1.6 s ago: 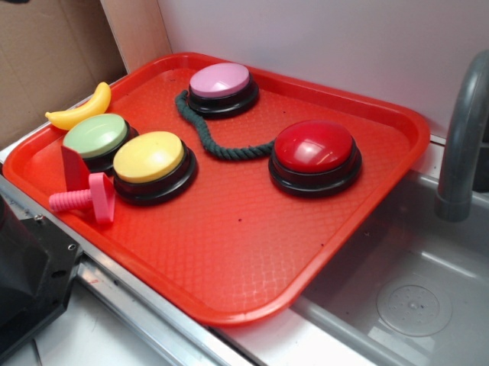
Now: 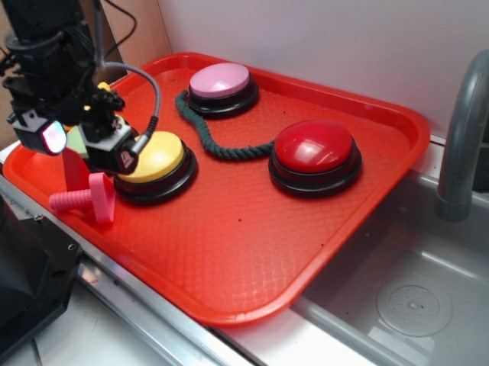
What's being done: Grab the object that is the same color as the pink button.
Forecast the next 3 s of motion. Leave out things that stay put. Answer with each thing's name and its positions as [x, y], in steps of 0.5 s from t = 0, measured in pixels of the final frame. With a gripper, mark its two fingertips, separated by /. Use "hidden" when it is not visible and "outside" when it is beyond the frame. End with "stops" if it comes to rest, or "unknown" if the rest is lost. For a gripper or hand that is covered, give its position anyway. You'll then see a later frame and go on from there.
pink toy bolt: [86, 199] [86, 200] [84, 202] [86, 205] [88, 194] [113, 141] [151, 59]
robot's right gripper: [63, 155]/[120, 168] [78, 176]/[133, 193] [83, 192]/[138, 208] [91, 198]/[124, 207] [97, 193]/[122, 200] [115, 138]/[139, 145] [158, 52]/[180, 56]

